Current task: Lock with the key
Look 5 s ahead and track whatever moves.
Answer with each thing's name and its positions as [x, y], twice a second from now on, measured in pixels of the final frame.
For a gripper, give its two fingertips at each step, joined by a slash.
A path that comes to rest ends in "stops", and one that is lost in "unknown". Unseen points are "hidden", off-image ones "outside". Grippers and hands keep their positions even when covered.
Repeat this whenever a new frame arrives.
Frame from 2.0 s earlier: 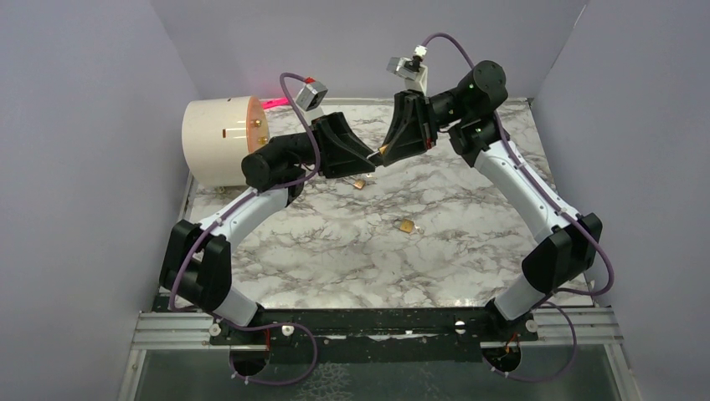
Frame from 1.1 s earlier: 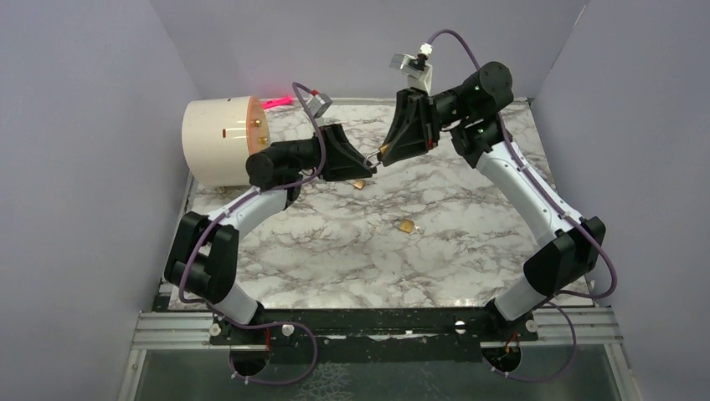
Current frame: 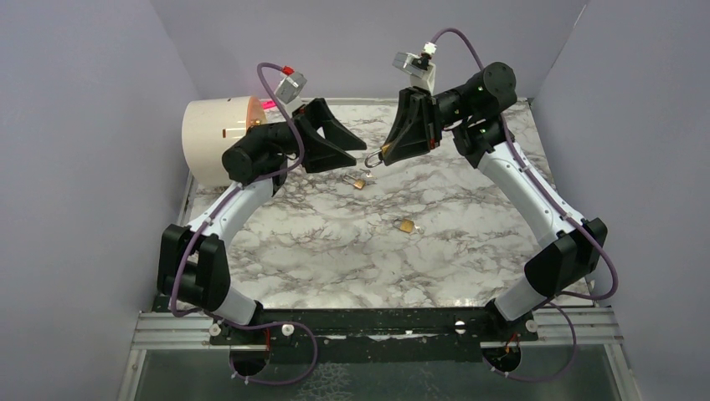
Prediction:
robot's left gripper: [364, 144]/[355, 157] [375, 151]/[364, 165] [374, 151]/[367, 161] [371, 154]/[365, 160] [374, 164]/[373, 166] [373, 165]/[373, 165] [373, 159]/[373, 159] [366, 149]/[366, 149] [365, 149]/[365, 149] stops
robot's right gripper: [382, 160]/[379, 157] [382, 160]/[379, 157] [382, 159]/[379, 157] [382, 160]/[379, 157] [382, 160]/[379, 157] [382, 160]/[379, 157] [386, 152]/[377, 137] [383, 155]/[379, 147] stops

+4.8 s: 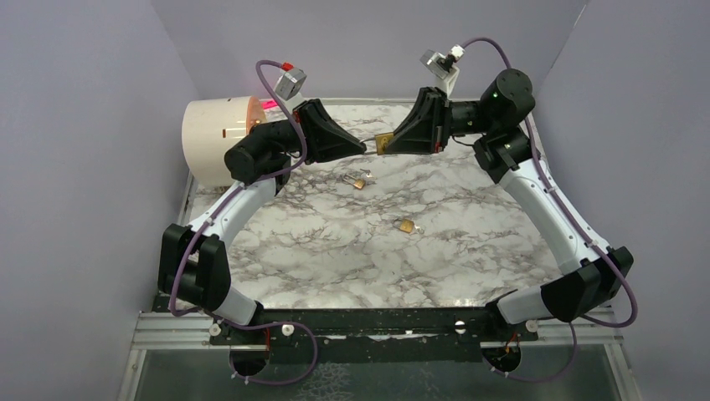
large brass padlock: [380, 144] [380, 144] [384, 143] [387, 141] [393, 146] [377, 137] [374, 144] [370, 151] [368, 154] [368, 153] [354, 146]
small silver key: hidden hidden hidden hidden hidden [394, 136] [391, 144] [387, 151] [385, 154] [384, 154] [396, 151]
robot's left gripper: [363, 145]/[363, 145] [364, 145]/[364, 145] [371, 144]/[371, 144] [378, 143]/[378, 143] [382, 142]/[382, 142] [366, 135]/[366, 135] [359, 147]/[359, 147] [356, 152]/[356, 152] [356, 152]/[356, 152] [356, 152]/[356, 152] [343, 143]/[343, 143]
robot's right gripper: [384, 149]/[382, 147] [383, 149]/[382, 147] [385, 148]/[383, 145] [387, 147]/[385, 145] [378, 146]/[374, 137] [410, 134]/[413, 115] [402, 147]/[407, 134] [396, 151]/[398, 138] [385, 161]/[385, 149] [382, 154]/[382, 153] [392, 147]/[392, 145]

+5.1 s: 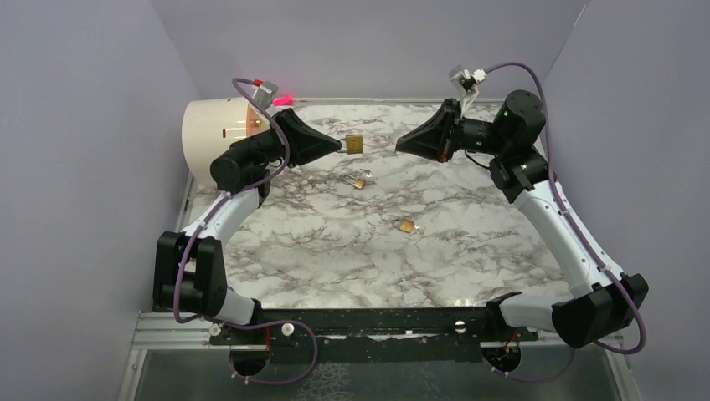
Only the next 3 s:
large brass padlock: [351, 144] [350, 195] [348, 222] stops
small silver key: [399, 151] [378, 191] hidden hidden [362, 227] stops
robot's left gripper: [340, 143]/[340, 143] [343, 201]/[343, 201] [346, 221]/[346, 221] [346, 217]/[347, 217] [325, 210]/[350, 205] [299, 171]/[326, 170] [279, 146]/[308, 147]
robot's right gripper: [396, 144]/[396, 143] [363, 205]/[364, 205] [353, 226]/[354, 226] [350, 223]/[357, 225] [349, 210]/[372, 210] [372, 168]/[403, 164] [398, 142]/[434, 140]

